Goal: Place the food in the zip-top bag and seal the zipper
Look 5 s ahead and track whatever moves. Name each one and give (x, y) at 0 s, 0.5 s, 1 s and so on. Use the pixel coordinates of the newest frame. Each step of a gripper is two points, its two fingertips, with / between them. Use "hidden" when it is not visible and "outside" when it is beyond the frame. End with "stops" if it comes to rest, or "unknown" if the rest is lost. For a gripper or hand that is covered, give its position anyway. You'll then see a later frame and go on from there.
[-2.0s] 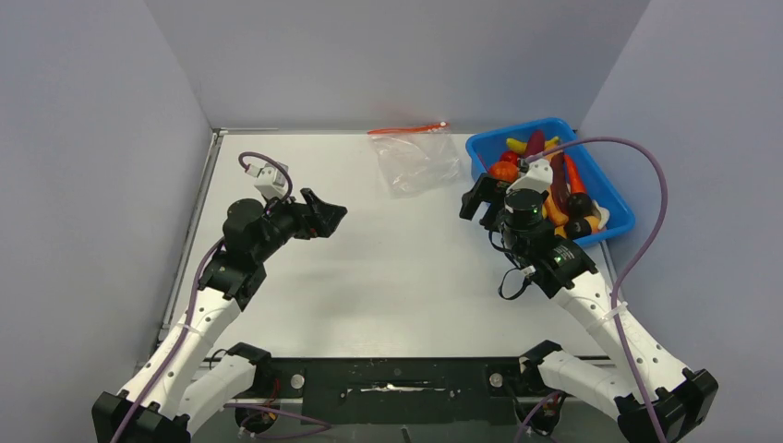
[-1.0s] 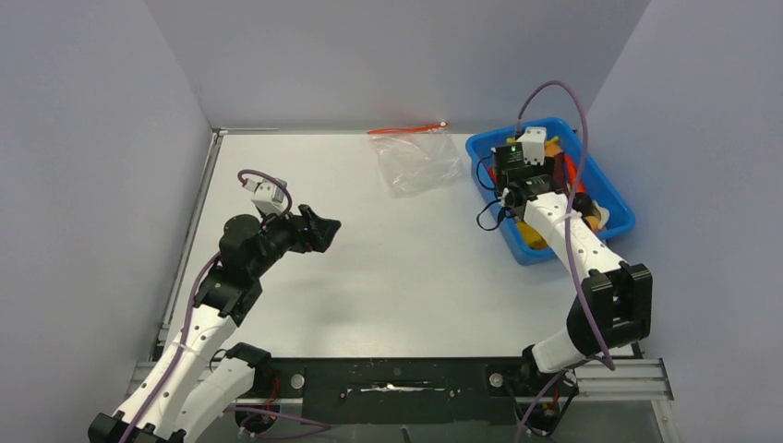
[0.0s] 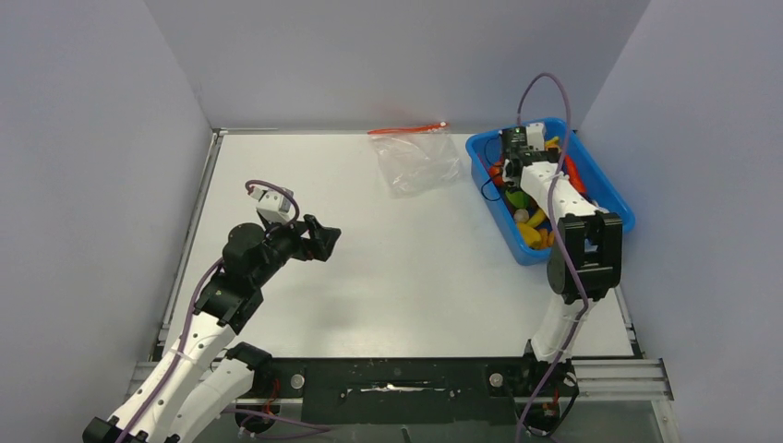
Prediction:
clear zip-top bag with orange zipper: (416, 158) (416, 158) (416, 158) (416, 158) (417, 160) (423, 191) (400, 244) (406, 246) stops
robot's left gripper: (310, 224)/(338, 229) (300, 222)/(329, 226) (295, 220)/(325, 224) (295, 220)/(325, 225) (295, 220)/(324, 225) (295, 225)/(323, 227) (299, 229)/(324, 229) (291, 229)/(317, 229) (263, 222)/(292, 219) (249, 222)/(278, 217) (249, 223)/(278, 218)
robot's right gripper: (526, 187)/(549, 187) (463, 151)/(484, 162) (419, 160)/(432, 177) (413, 164)/(421, 176) (420, 173)/(420, 173) (428, 183)/(428, 183) (417, 246)/(418, 245) (439, 217)/(454, 217) (382, 214)/(400, 220) (368, 238)/(385, 245) (370, 241)/(384, 248)

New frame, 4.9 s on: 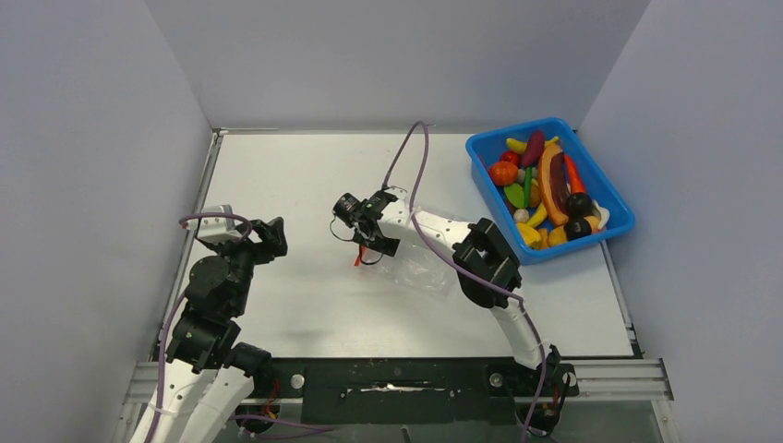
clear zip-top bag with orange zipper: (407, 246) (413, 243) (411, 240) (402, 239) (392, 239) (379, 243) (371, 245) (368, 236) (367, 229) (371, 241) (374, 249)
robot's left gripper: (249, 223)/(278, 218) (249, 223)/(278, 218) (265, 225)/(289, 220) (302, 232)/(315, 226) (328, 234)/(337, 228) (331, 224)/(341, 216) (333, 226)/(340, 220) (336, 225)/(336, 225) (328, 229)/(328, 229) (338, 228)/(338, 228) (339, 225)/(339, 225)
robot's right gripper: (368, 242)/(385, 249) (381, 247)/(381, 247) (374, 240)/(374, 240) (379, 239)/(379, 239) (371, 238)/(371, 238) (365, 246)/(365, 246) (362, 254)/(362, 254) (364, 251)/(364, 251) (378, 240)/(378, 240) (352, 239)/(367, 232) (350, 242)/(365, 236)

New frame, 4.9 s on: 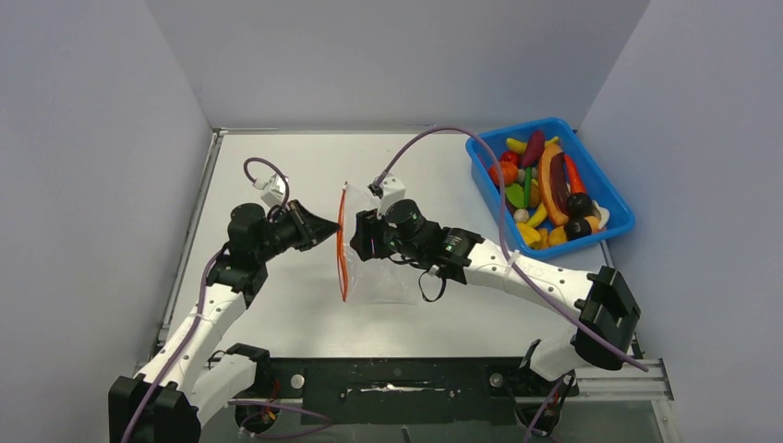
clear zip-top bag with orange zipper: (374, 250) (370, 243) (371, 243) (371, 242) (367, 241) (362, 239) (363, 244) (363, 252) (360, 247) (353, 239) (347, 228)
robot's left gripper: (339, 225)/(339, 225) (334, 221)/(334, 221) (332, 222)/(332, 222) (331, 222)/(331, 222) (330, 222)/(330, 222) (329, 224)/(329, 224) (328, 229)/(328, 229) (330, 229)/(330, 229) (331, 222)/(331, 222) (328, 216)/(328, 216) (325, 210)/(325, 210)
robot's right gripper: (350, 242)/(366, 236) (340, 242)/(356, 236) (331, 257)/(346, 251) (340, 260)/(351, 255) (332, 266)/(348, 260) (354, 262)/(354, 262) (388, 240)/(388, 240) (364, 240)/(368, 239) (335, 260)/(345, 257) (332, 267)/(344, 264) (332, 272)/(344, 269)

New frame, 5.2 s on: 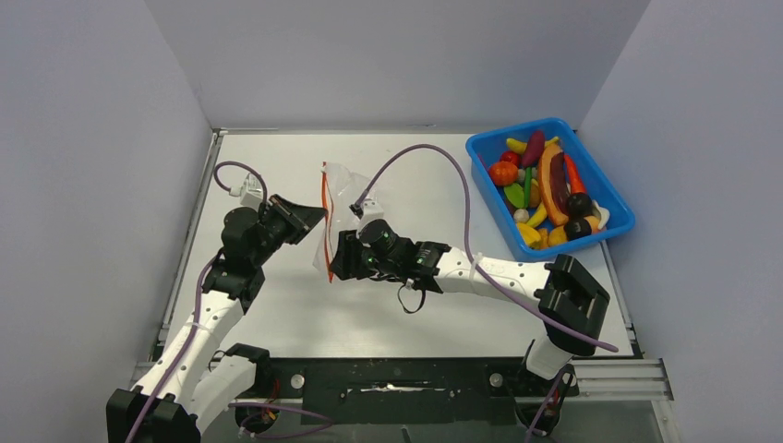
clear zip-top bag with orange zipper: (345, 224) (338, 230) (336, 245) (341, 249) (345, 250) (346, 250) (347, 242) (349, 235) (341, 231) (330, 226) (319, 222)
robot's left gripper: (325, 209)/(325, 209) (318, 211)/(318, 211) (313, 226)/(313, 226) (320, 224)/(320, 224) (325, 227)/(325, 227) (326, 225)/(326, 225) (316, 226)/(316, 226) (330, 221)/(337, 217) (335, 233)/(345, 228) (302, 219)/(302, 219) (290, 212)/(290, 212)
robot's right gripper: (329, 267)/(341, 264) (347, 254)/(347, 254) (375, 242)/(375, 242) (345, 248)/(354, 246) (325, 238)/(339, 237) (334, 249)/(345, 249) (351, 235)/(351, 235) (347, 230)/(347, 230) (343, 231)/(343, 231) (362, 219)/(362, 219) (353, 223)/(356, 222)

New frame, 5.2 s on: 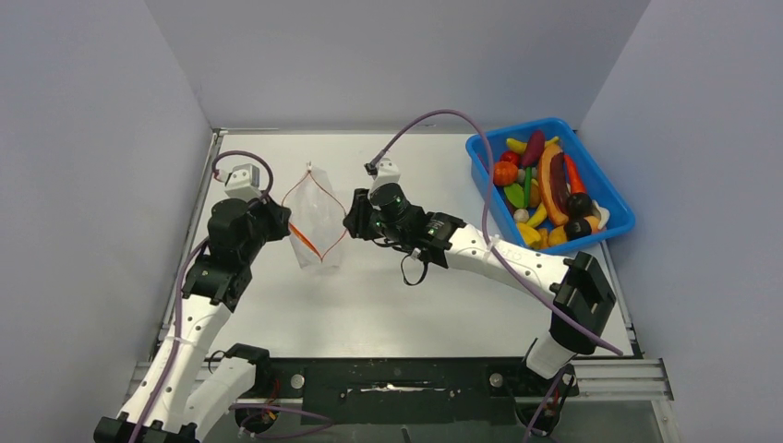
clear zip-top bag with orange zipper: (316, 220) (311, 217) (325, 221) (327, 229) (326, 230) (326, 232) (327, 233) (326, 233) (324, 233) (326, 232) (335, 229)
toy hot dog: (554, 185) (554, 185) (554, 185) (554, 185) (554, 185) (555, 185) (557, 184) (555, 171) (551, 149) (531, 140) (482, 139)
robot's left gripper: (288, 209)/(288, 209) (296, 210)/(296, 210) (320, 220)/(320, 220) (322, 228)/(322, 228) (315, 225)/(315, 225) (315, 226)/(315, 226) (316, 227)/(316, 227) (316, 227)/(316, 227) (315, 228)/(315, 228) (318, 228)/(318, 228) (325, 217)/(325, 217)
robot's right gripper: (343, 221)/(349, 220) (366, 216)/(381, 213) (454, 184)/(472, 184) (531, 178)/(549, 180) (538, 169)/(557, 168) (537, 181)/(556, 180) (546, 182)/(554, 181) (549, 178)/(556, 178) (535, 163)/(541, 162) (521, 163)/(528, 163) (471, 154)/(478, 152)

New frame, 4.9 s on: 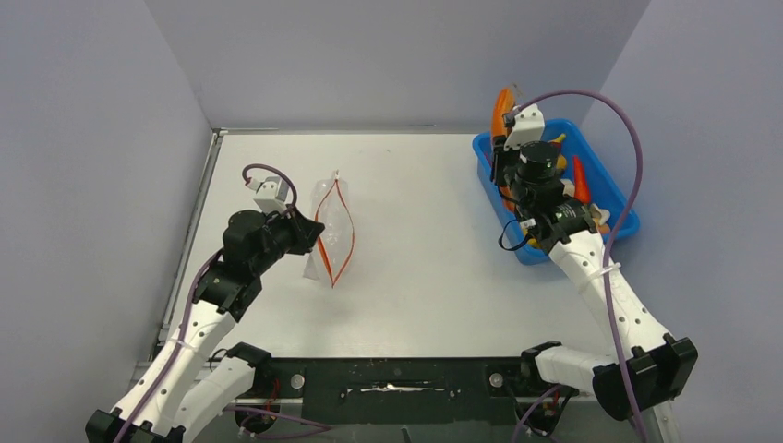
clear zip-top bag with orange zipper: (330, 230) (347, 227) (356, 228) (361, 222) (360, 215) (359, 220) (361, 230) (357, 234) stops
toy hot dog: (505, 136) (422, 146) (370, 149) (352, 164) (347, 189) (349, 197) (351, 196) (353, 215) (356, 234) stops
robot's left gripper: (323, 224)/(323, 224) (332, 216)/(332, 216) (341, 216)/(341, 216) (344, 212)/(344, 212) (340, 205)/(340, 205) (337, 206)/(337, 206) (338, 211)/(338, 211) (337, 213)/(337, 213) (335, 215)/(335, 215) stops
robot's right gripper: (492, 155)/(499, 154) (420, 163)/(426, 159) (370, 176)/(375, 170) (353, 189)/(357, 182) (350, 215)/(354, 209) (356, 230)/(362, 221) (350, 223)/(355, 216) (353, 237)/(366, 222) (377, 215)/(391, 210) (371, 231)/(384, 228) (372, 228)/(372, 228)

